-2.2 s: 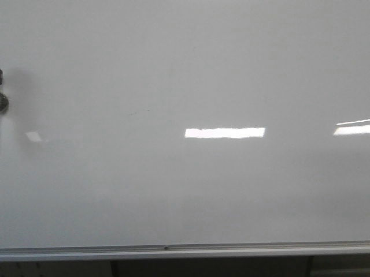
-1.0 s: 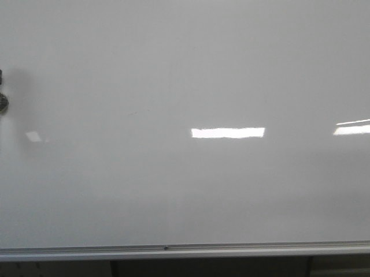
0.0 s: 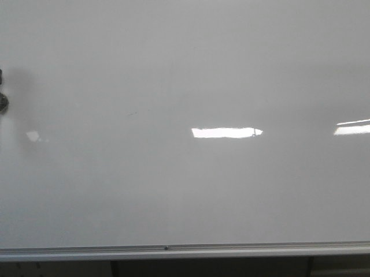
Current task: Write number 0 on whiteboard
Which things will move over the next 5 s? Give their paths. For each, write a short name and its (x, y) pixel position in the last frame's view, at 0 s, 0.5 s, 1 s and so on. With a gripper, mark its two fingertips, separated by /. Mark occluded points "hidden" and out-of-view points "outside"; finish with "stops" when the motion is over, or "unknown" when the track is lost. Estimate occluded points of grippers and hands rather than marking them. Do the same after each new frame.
black-tipped whiteboard marker with taped magnet: (2, 100) (2, 100) (2, 100) (2, 100) (2, 99) (5, 104) (48, 107) (94, 105) (96, 103) (98, 101) (104, 100)
robot's left gripper: outside outside outside outside/(9, 111) outside/(17, 121) outside/(2, 124) (39, 116)/(46, 117) (96, 145)/(96, 145) (89, 151)/(86, 151) (95, 146)/(93, 145) (96, 145)/(94, 144)
robot's right gripper: outside outside outside outside outside outside outside outside outside/(232, 13) (134, 24)/(165, 73) (138, 39)/(152, 59)

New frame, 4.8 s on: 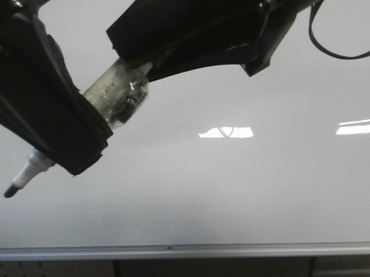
black-tipped whiteboard marker with taped magnet: (99, 100) (110, 101) (199, 121) (328, 36) (308, 4) (294, 13) (281, 22) (271, 55) (286, 84) (297, 76) (303, 54)
robot's left gripper: (95, 145)/(94, 145) (101, 142)/(96, 139) (107, 138)/(102, 130) (106, 137)/(103, 132) (107, 133)/(107, 133) stops
robot's right gripper: (139, 39)/(154, 61) (139, 39)/(152, 59) (221, 57)/(230, 72) outside outside outside outside (283, 21)/(293, 23) (289, 50)/(299, 51) (295, 40)/(306, 40) (300, 19)/(311, 19)

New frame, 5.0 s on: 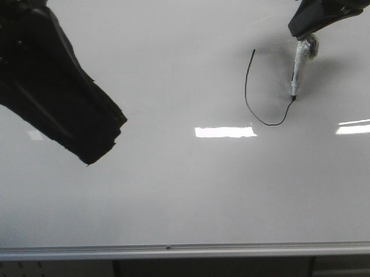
black-tipped whiteboard marker with taped magnet: (303, 56) (299, 17) (260, 13) (238, 12) (207, 15) (158, 20) (153, 19) (134, 43) (3, 69) (3, 95) (2, 103)
robot's left gripper: (108, 132)/(108, 132) (108, 132)/(108, 132) (109, 132)/(109, 132) (116, 124)/(116, 124) (156, 85)/(168, 37) (183, 33)/outside (186, 24)/(189, 9) (113, 102)/(117, 101) outside outside outside
robot's right gripper: (300, 21)/(311, 21) outside outside outside outside outside outside outside outside outside outside

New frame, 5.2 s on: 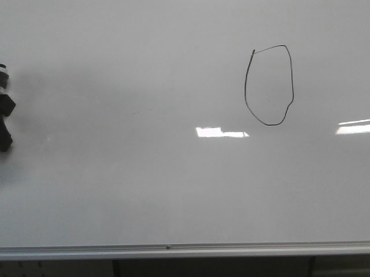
robot's left gripper: outside/(4, 141) outside outside outside stops

